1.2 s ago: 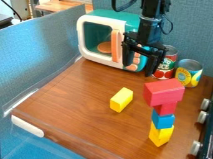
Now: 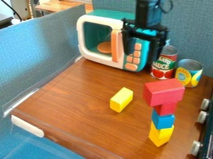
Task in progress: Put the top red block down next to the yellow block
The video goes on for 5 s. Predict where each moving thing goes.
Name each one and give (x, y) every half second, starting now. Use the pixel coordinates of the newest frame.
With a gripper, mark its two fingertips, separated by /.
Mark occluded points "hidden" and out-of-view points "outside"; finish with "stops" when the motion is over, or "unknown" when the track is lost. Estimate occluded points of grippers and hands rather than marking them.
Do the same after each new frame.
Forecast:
long red block: (164, 92) (164, 92) (164, 92) (164, 92) (164, 92) (163, 90) (162, 86) (161, 83) (147, 69) (132, 60) (116, 63)
black robot gripper: (128, 54)/(152, 64) (135, 45)/(160, 54) (141, 53)/(164, 65) (147, 67)/(168, 82) (151, 78)/(170, 94) (153, 81)/(171, 97) (153, 80)/(171, 96) (154, 79)/(171, 94) (140, 67)/(157, 79) (124, 59)/(141, 69) (109, 62)/(125, 71)

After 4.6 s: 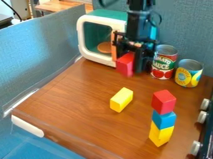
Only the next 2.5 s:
long red block: (129, 63) (113, 63) (101, 67) (97, 77) (93, 87) (90, 95)
black robot gripper: (122, 62)/(139, 72) (105, 63)/(122, 70) (93, 67)/(110, 72) (89, 75)/(107, 79) (84, 84)/(103, 87) (81, 91)/(100, 93)

